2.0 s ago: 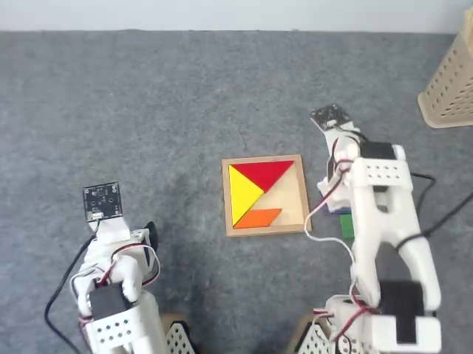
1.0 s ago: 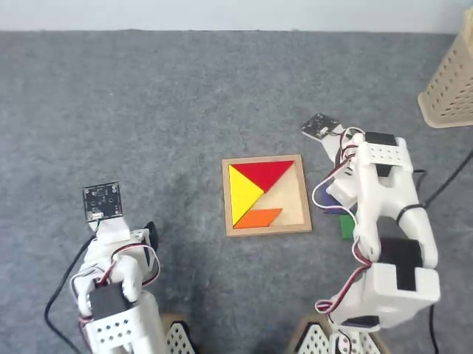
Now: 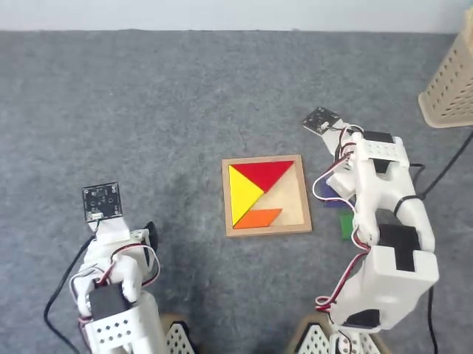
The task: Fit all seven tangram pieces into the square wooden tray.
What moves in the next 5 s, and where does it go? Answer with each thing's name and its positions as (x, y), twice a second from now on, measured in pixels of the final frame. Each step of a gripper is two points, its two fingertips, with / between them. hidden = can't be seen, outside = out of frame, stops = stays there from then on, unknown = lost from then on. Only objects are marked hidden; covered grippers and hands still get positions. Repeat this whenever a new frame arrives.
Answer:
right gripper: (349, 193)/(366, 178) (348, 194)/(365, 179) (346, 198)/(363, 182) (344, 199)/(362, 183) (345, 197)/(363, 181) (351, 196)/(367, 181) (358, 193)/(372, 181) (352, 195)/(366, 183) (350, 197)/(365, 184) (330, 198)/(342, 185) (295, 200)/(305, 185)

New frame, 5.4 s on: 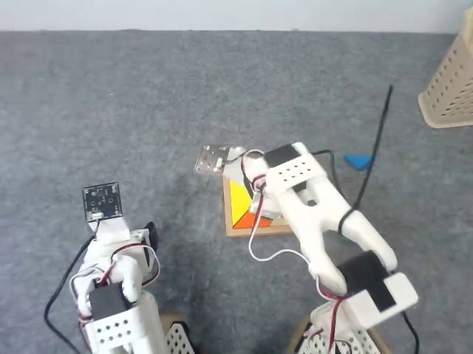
right gripper: (268, 202)/(274, 186) (266, 206)/(272, 189) (265, 206)/(271, 189) (271, 199)/(282, 183) (272, 202)/(286, 187) (271, 207)/(286, 194) (286, 212)/(302, 200) (309, 217)/(329, 207) (333, 222)/(356, 213) (342, 226)/(366, 217) (341, 228)/(365, 219)

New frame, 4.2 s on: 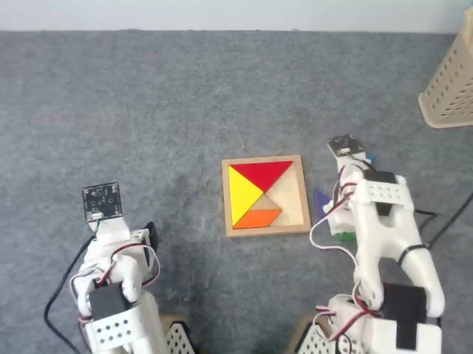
green square: (350, 229) hidden hidden hidden hidden hidden hidden (276, 190) (282, 187) (285, 187) (285, 190)
right gripper: (343, 224)/(367, 216) (342, 226)/(366, 218) (340, 229)/(365, 219) (338, 229)/(363, 219) (348, 223)/(372, 216) (337, 216)/(360, 209) (299, 207)/(320, 195) (270, 199)/(289, 183) (274, 197)/(293, 181) (277, 196)/(296, 180) (276, 202)/(294, 185)

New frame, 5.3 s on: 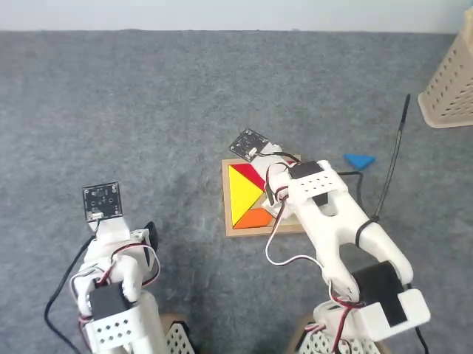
right gripper: (273, 206)/(291, 189) (273, 206)/(291, 189) (273, 205)/(290, 188) (273, 205)/(290, 188) (273, 203)/(290, 186) (279, 196)/(296, 182) (281, 193)/(296, 181) (285, 199)/(299, 187) (288, 202)/(302, 190) stops

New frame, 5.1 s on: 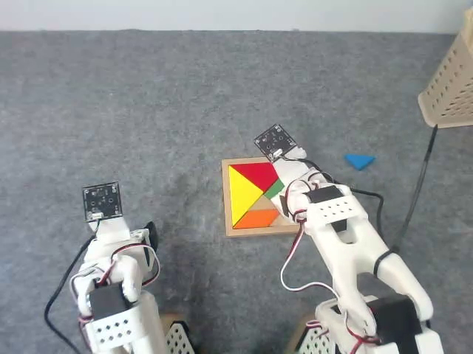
small blue triangle: (359, 161) (359, 161) (359, 161) (359, 161) hidden hidden (359, 161) (359, 161) hidden (330, 162) hidden
right gripper: (289, 202)/(303, 191) (289, 202)/(303, 191) (289, 202)/(303, 191) (289, 202)/(303, 191) (315, 174)/(331, 167) (331, 155)/(350, 146) (342, 157)/(361, 144) (350, 165)/(367, 153) (350, 173)/(365, 162) (334, 168)/(348, 158) (280, 177)/(296, 171)

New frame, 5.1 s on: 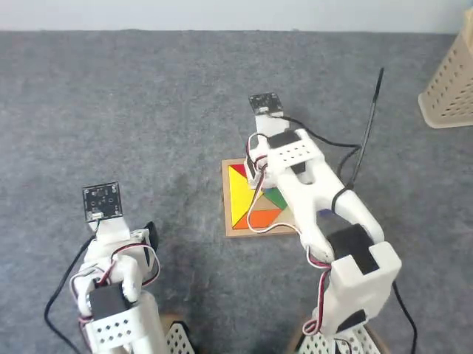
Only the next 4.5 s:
right gripper: (265, 181)/(282, 177) (270, 176)/(287, 172) (274, 169)/(291, 165) (284, 176)/(301, 171) (294, 180)/(311, 176) (296, 184)/(313, 180) (295, 182)/(313, 177) (294, 178)/(313, 173) (293, 174)/(311, 169) (336, 188)/(355, 186)

